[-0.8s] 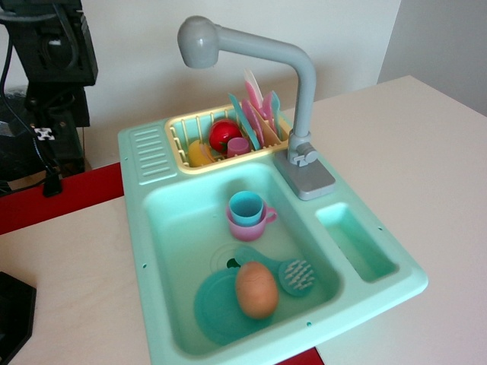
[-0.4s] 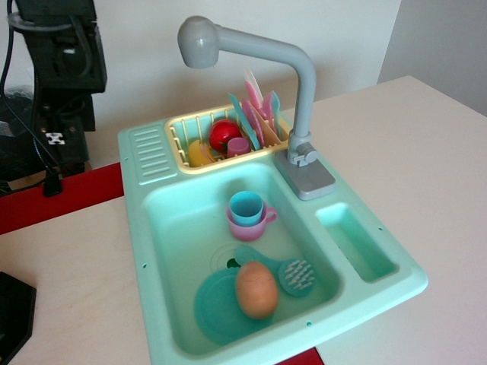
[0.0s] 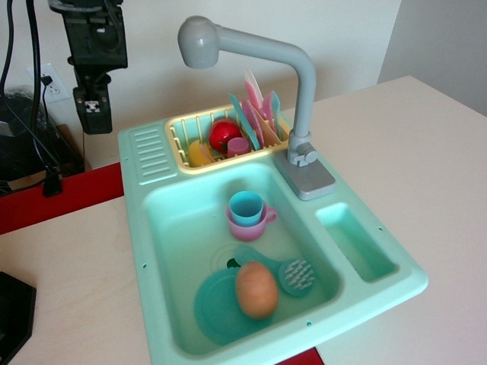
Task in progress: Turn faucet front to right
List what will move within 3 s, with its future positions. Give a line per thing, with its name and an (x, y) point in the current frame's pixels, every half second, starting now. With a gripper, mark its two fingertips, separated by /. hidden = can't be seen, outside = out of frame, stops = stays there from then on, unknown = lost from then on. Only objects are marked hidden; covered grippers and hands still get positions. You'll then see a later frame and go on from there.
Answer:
gray toy faucet: (263, 68) (263, 68) (264, 71) (267, 77) (277, 87) (274, 80) (274, 78)
black robot gripper: (98, 132)/(97, 126) (143, 132)/(142, 126) (176, 142)/(175, 135) (188, 163)/(185, 156) (186, 178)/(184, 170) (150, 154)/(149, 147) (113, 147)/(111, 140)

